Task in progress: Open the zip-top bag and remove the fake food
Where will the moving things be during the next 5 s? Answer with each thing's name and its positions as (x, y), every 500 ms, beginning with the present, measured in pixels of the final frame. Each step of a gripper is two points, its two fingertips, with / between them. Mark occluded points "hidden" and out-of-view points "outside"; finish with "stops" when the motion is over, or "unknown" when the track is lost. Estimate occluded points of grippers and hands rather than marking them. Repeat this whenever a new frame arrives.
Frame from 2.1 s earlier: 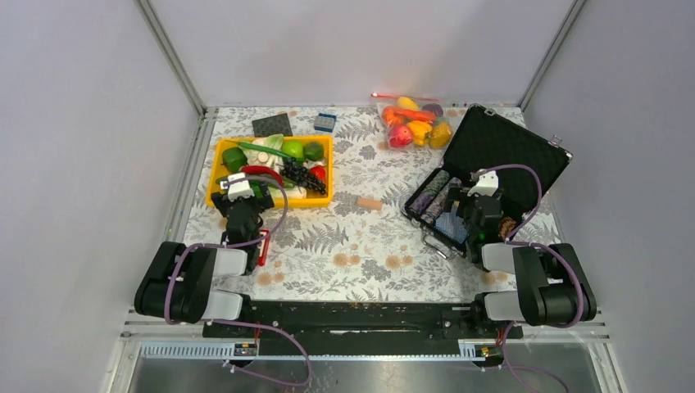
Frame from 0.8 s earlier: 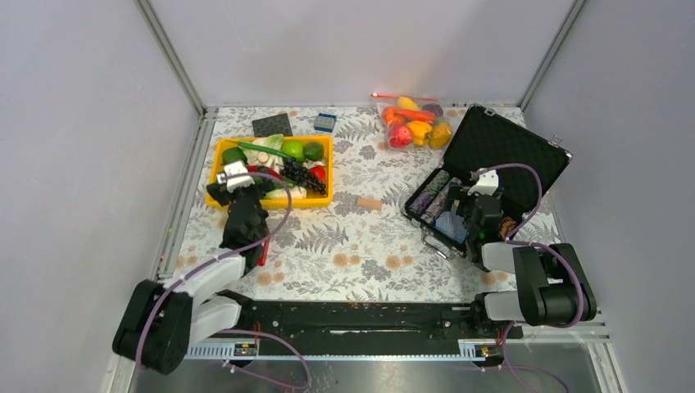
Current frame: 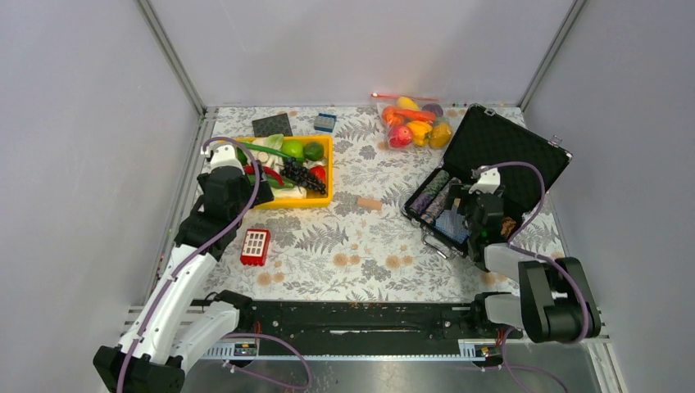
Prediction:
clear zip-top bag of fake food: (413, 122) (413, 122) (413, 122) (413, 122) (413, 122) (412, 123) (411, 124) (398, 135) (381, 168) (376, 208) (378, 233)
robot's left gripper: (230, 191)/(264, 183) (225, 199)/(259, 188) (224, 203)/(259, 194) (225, 206)/(260, 198) (227, 206)/(261, 198) (227, 206)/(262, 199) (228, 207)/(263, 199) (228, 207)/(263, 199) (228, 208)/(263, 201) (236, 209)/(269, 201) (258, 223)/(287, 214)
robot's right gripper: (451, 187)/(481, 189) (437, 150)/(466, 157) (404, 121)/(433, 123) (394, 114)/(421, 113) (386, 122)/(412, 120) (393, 127)/(410, 125) (401, 124)/(401, 124) (390, 128)/(390, 128) (398, 160)/(398, 160) (394, 216)/(394, 216) (399, 260)/(399, 260)

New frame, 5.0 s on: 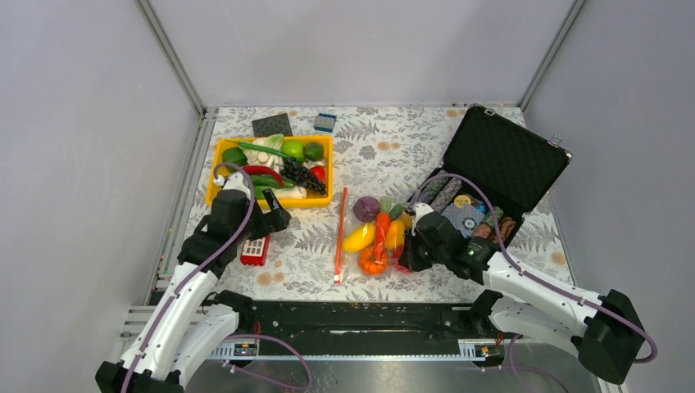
clear zip-top bag of fake food: (378, 236) (386, 241) (390, 241) (392, 240) (392, 240) (390, 238) (378, 237) (362, 241) (356, 237) stops
robot's left gripper: (260, 225)/(289, 215) (292, 235)/(316, 228) (328, 231)/(348, 226) (349, 232)/(361, 229) (362, 230)/(365, 229) (361, 228)/(361, 227) (341, 229)/(341, 229) (325, 238)/(325, 237) (325, 223)/(325, 222) stops
robot's right gripper: (400, 261)/(400, 261) (411, 263)/(411, 263) (412, 266)/(412, 266) (413, 266)/(413, 266) (412, 265)/(412, 265) (413, 264)/(417, 265) (405, 259)/(424, 256) (394, 245)/(412, 240) (376, 266)/(390, 245) (350, 293)/(361, 266) (339, 276)/(353, 257)

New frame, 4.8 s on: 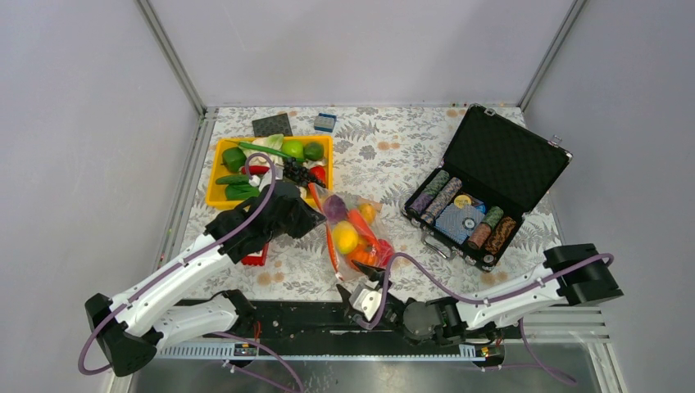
clear zip-top bag of fake food: (353, 235) (353, 235) (354, 235) (361, 233) (371, 241) (382, 261) (380, 273) (365, 270) stops
robot's left gripper: (324, 218)/(324, 217) (325, 217)/(326, 216) (328, 216)/(328, 216) (319, 222)/(338, 206) (299, 198)/(325, 189) (313, 185)/(331, 198) (330, 195)/(339, 225) (340, 205)/(347, 238) (352, 217)/(355, 249) (361, 225)/(363, 252) (365, 231)/(366, 248)
robot's right gripper: (337, 283)/(351, 260) (347, 277)/(360, 260) (350, 271)/(356, 263) (368, 260)/(368, 260) (386, 252)/(386, 252) (382, 241)/(382, 241) (370, 249)/(370, 249) stops

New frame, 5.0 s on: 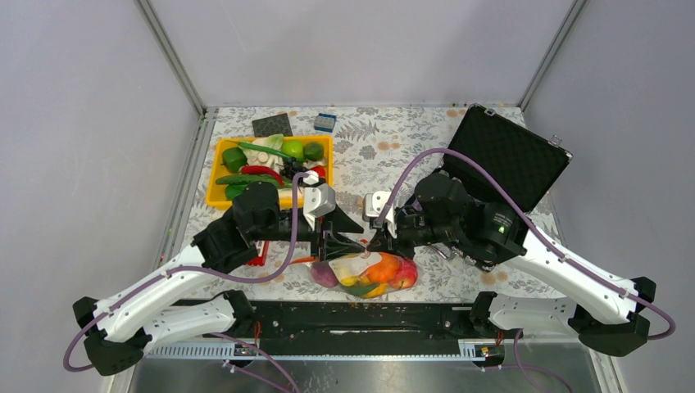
clear zip-top bag of fake food: (361, 271) (363, 272) (363, 273) (363, 273) (363, 273) (363, 273) (363, 273) (365, 273) (368, 270) (370, 256) (371, 254)
robot's left gripper: (365, 231)/(366, 247) (367, 239)/(368, 244) (368, 239)/(368, 247) (368, 239)/(368, 244) (368, 241)/(368, 243) (368, 242)/(368, 243) (367, 241)/(367, 243) (368, 243)/(368, 245) (354, 242)/(355, 244) (329, 234)/(330, 236) (316, 234)/(317, 236)
robot's right gripper: (367, 247)/(367, 247) (368, 248)/(368, 248) (369, 248)/(369, 248) (370, 249)/(370, 249) (370, 252)/(370, 247) (363, 252)/(364, 245) (363, 247)/(363, 247) (370, 246)/(370, 246) (376, 243)/(376, 243) (387, 228)/(387, 228) (402, 229)/(402, 229)

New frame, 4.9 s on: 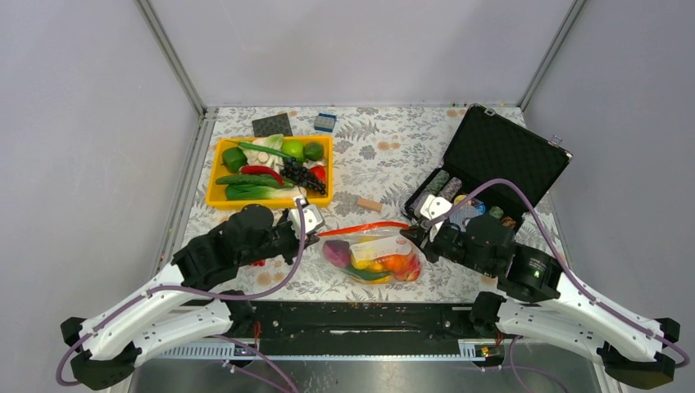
clear zip-top bag of fake food: (371, 254) (370, 255) (368, 255) (372, 254) (379, 253) (382, 253) (383, 252) (382, 252) (385, 239) (386, 230) (384, 229)
robot's left gripper: (317, 234)/(318, 236) (310, 235)/(311, 236) (309, 234)/(310, 235) (328, 226)/(329, 228) (339, 218)/(340, 220) (342, 219)/(343, 221) (343, 219)/(344, 220) (337, 204)/(348, 228) (310, 200)/(336, 215) (317, 210)/(339, 217) (332, 226)/(351, 231)
robot's right gripper: (401, 229)/(401, 229) (409, 232)/(409, 232) (409, 237)/(412, 233) (409, 250)/(420, 226) (389, 242)/(403, 217) (385, 243)/(399, 225) (389, 236)/(393, 231) (390, 228)/(390, 228) (393, 212)/(393, 212) (394, 201)/(394, 201) (385, 206)/(385, 206)

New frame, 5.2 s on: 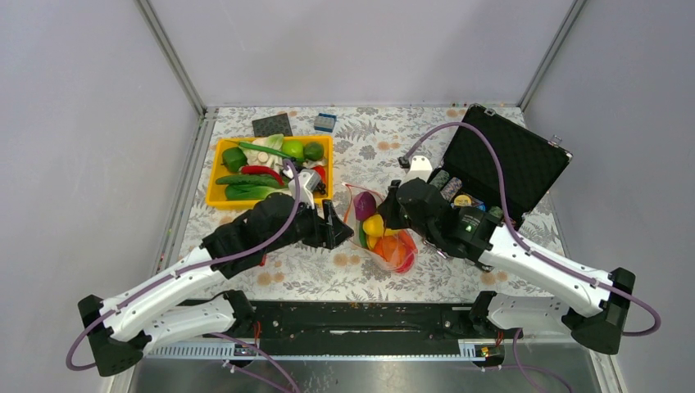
clear zip-top bag of fake food: (382, 229) (380, 230) (385, 229) (381, 233) (372, 238) (373, 239) (375, 240) (376, 240) (377, 241) stops
robot's left gripper: (334, 226)/(353, 231) (345, 234)/(347, 235) (354, 228)/(354, 228) (337, 231)/(338, 231) (312, 234)/(321, 235) (315, 211)/(335, 221) (340, 221)/(351, 241) (357, 225)/(366, 245) (369, 232)/(377, 251) (371, 230)/(379, 248) (375, 230)/(383, 250)
robot's right gripper: (380, 207)/(380, 207) (375, 208)/(375, 208) (397, 201)/(397, 201) (382, 212)/(382, 212) (367, 216)/(367, 216) (364, 219)/(364, 219) (366, 219)/(366, 219) (369, 220)/(369, 220) (371, 223)/(371, 223) (374, 225)/(374, 225) (377, 229)/(377, 229)

